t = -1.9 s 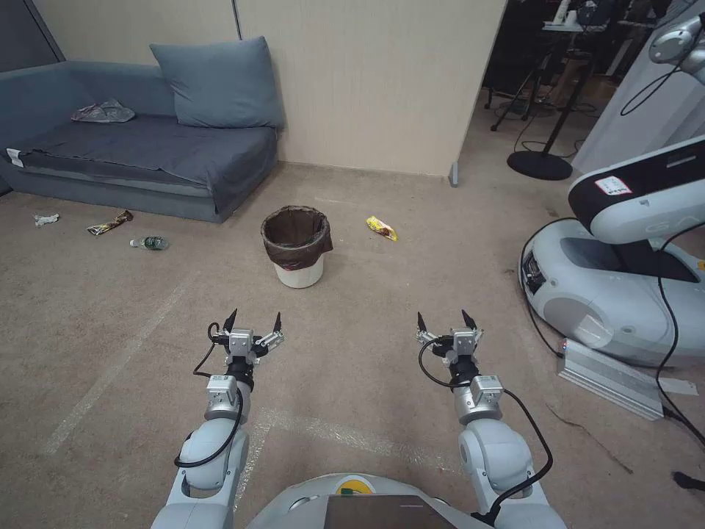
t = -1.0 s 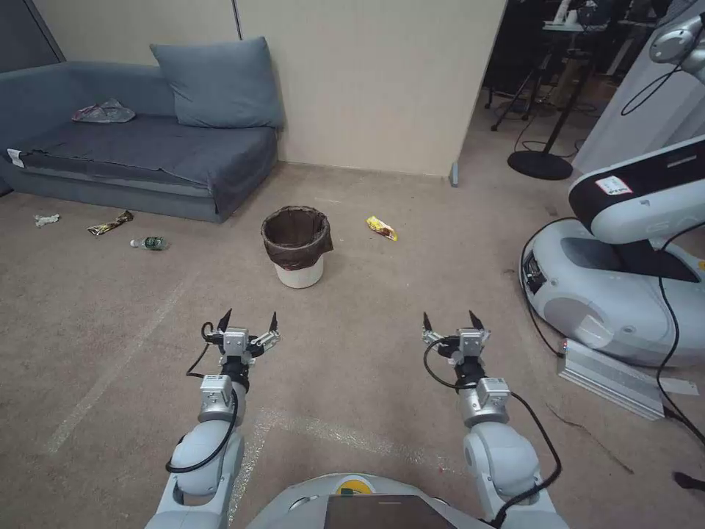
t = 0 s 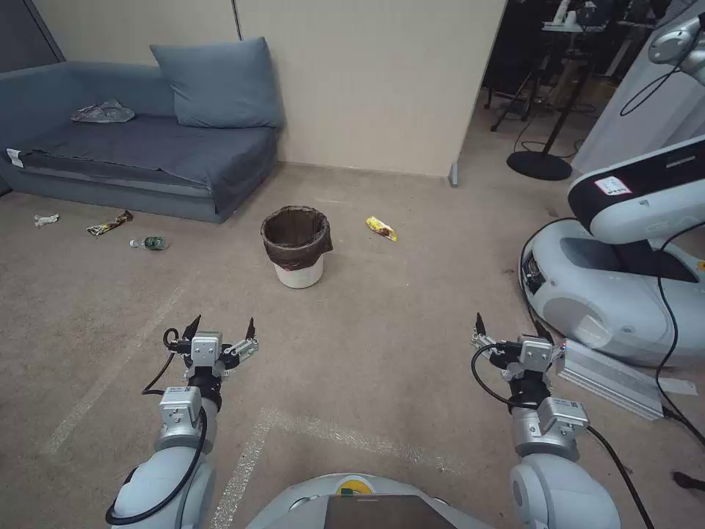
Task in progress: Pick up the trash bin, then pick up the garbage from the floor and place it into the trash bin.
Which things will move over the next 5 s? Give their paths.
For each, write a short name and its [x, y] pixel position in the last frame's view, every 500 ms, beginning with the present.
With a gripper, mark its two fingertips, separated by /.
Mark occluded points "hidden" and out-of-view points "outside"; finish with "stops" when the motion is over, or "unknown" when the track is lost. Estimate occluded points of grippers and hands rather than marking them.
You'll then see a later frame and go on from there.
white trash bin with dark liner: [296, 246] [296, 246] [293, 254] [291, 266] [288, 283] [284, 302] [281, 324] [278, 342] [277, 353] stops
yellow snack wrapper: [381, 228] [381, 228] [381, 234] [383, 244] [385, 255] [387, 268] [390, 283] [393, 296] [394, 302] stops
robot's left gripper: [202, 317]/[254, 317] [200, 316]/[253, 316] [200, 317]/[253, 317] [200, 319]/[252, 318] [199, 319]/[252, 318] [198, 319]/[251, 318] [198, 320]/[251, 319] [198, 320]/[250, 319] [200, 326]/[250, 325] [206, 340]/[252, 338] [203, 346]/[247, 342]
robot's right gripper: [537, 324]/[480, 316] [529, 324]/[474, 317] [528, 323]/[474, 317] [526, 325]/[472, 318] [526, 325]/[472, 319] [525, 325]/[471, 319] [525, 325]/[471, 319] [525, 325]/[471, 319] [526, 327]/[472, 319] [525, 330]/[472, 322] [523, 332]/[471, 324]

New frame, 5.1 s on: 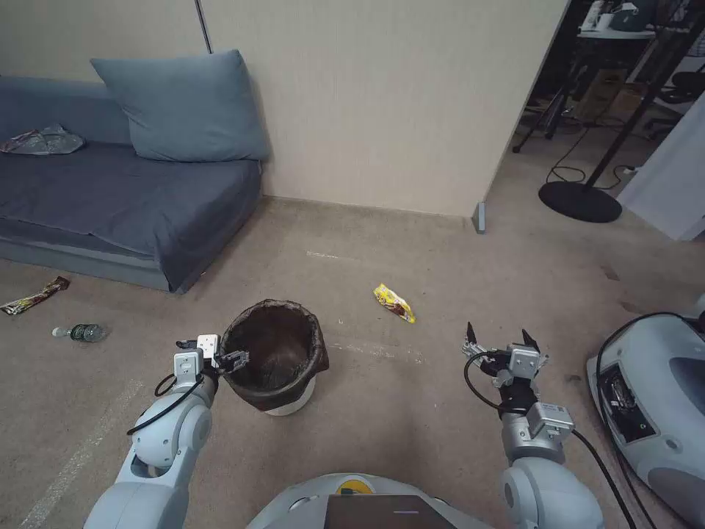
white trash bin with dark liner: [277, 355] [277, 355] [273, 356] [274, 357] [275, 353] [274, 338] [273, 331] stops
yellow snack wrapper: [394, 303] [394, 303] [394, 303] [394, 303] [394, 303] [394, 303] [394, 304] [394, 306] [396, 315] [398, 327] [401, 342]
robot's left gripper: [204, 347]/[247, 343] [205, 352]/[247, 347] [215, 353]/[243, 350] [228, 354]/[234, 353] [228, 354]/[232, 353] [226, 325]/[227, 325] [225, 309]/[226, 309] stops

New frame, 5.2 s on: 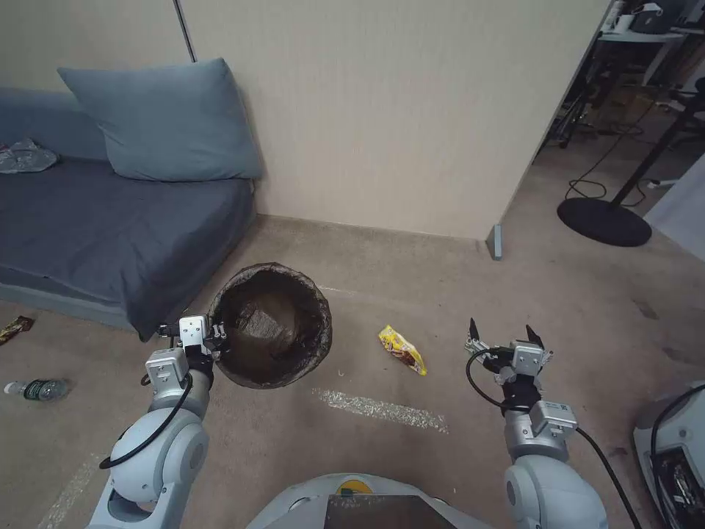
yellow snack wrapper: [402, 349] [407, 371] [410, 390] [411, 399] stops
robot's right gripper: [527, 328]/[474, 321] [527, 329]/[473, 321] [526, 328]/[473, 321] [513, 327]/[464, 321] [486, 327]/[443, 330] [456, 348]/[420, 357] [439, 367]/[408, 379] [438, 382]/[408, 393] [433, 390]/[405, 401] [424, 387]/[397, 396] [416, 392]/[388, 400]

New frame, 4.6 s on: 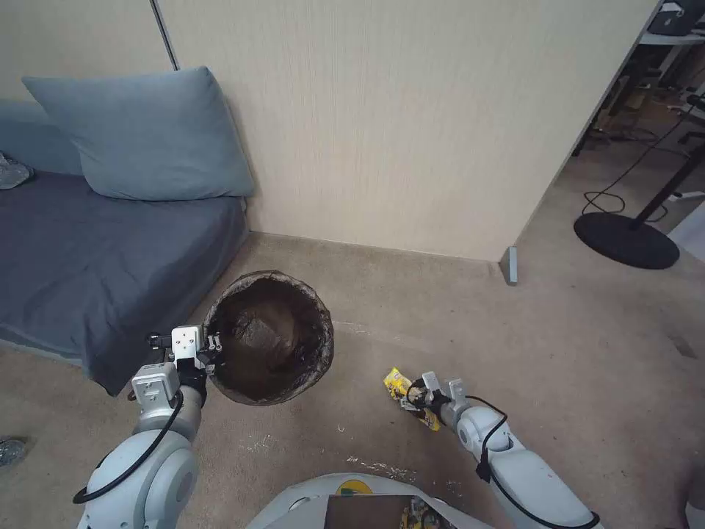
yellow snack wrapper: [411, 399] [411, 399] [410, 398] [411, 396] [410, 392] [430, 339] [401, 281] [336, 268] [283, 293] [269, 315] [268, 331]
robot's right gripper: [423, 388]/[395, 396] [416, 392]/[388, 401] [412, 396]/[387, 403] [408, 397]/[393, 402] [402, 398]/[402, 398] [430, 337]/[430, 337] [407, 274]/[407, 275] [329, 276]/[329, 276] [276, 304]/[276, 304] [283, 314]/[277, 320] [289, 301]/[265, 330]

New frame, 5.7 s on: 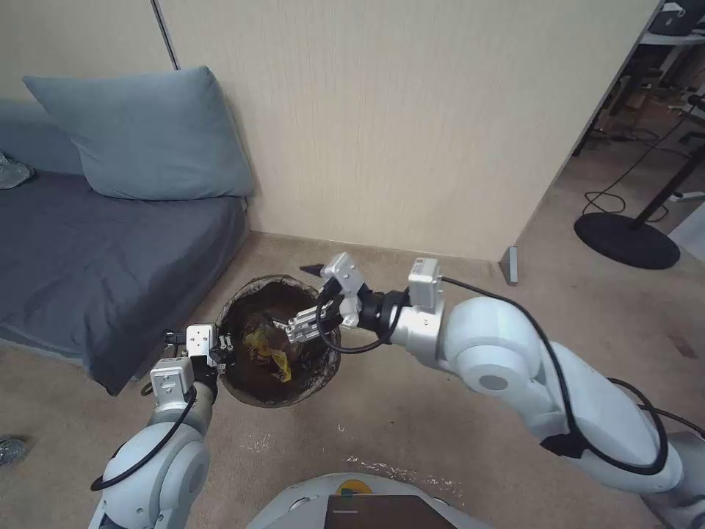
robot's right gripper: [304, 273]/[268, 314] [371, 231]/[331, 258] [463, 248]/[415, 262] [515, 291]/[459, 292] [526, 316]/[468, 314] [527, 316]/[469, 314] [525, 313]/[468, 310] [521, 312]/[464, 310] stops

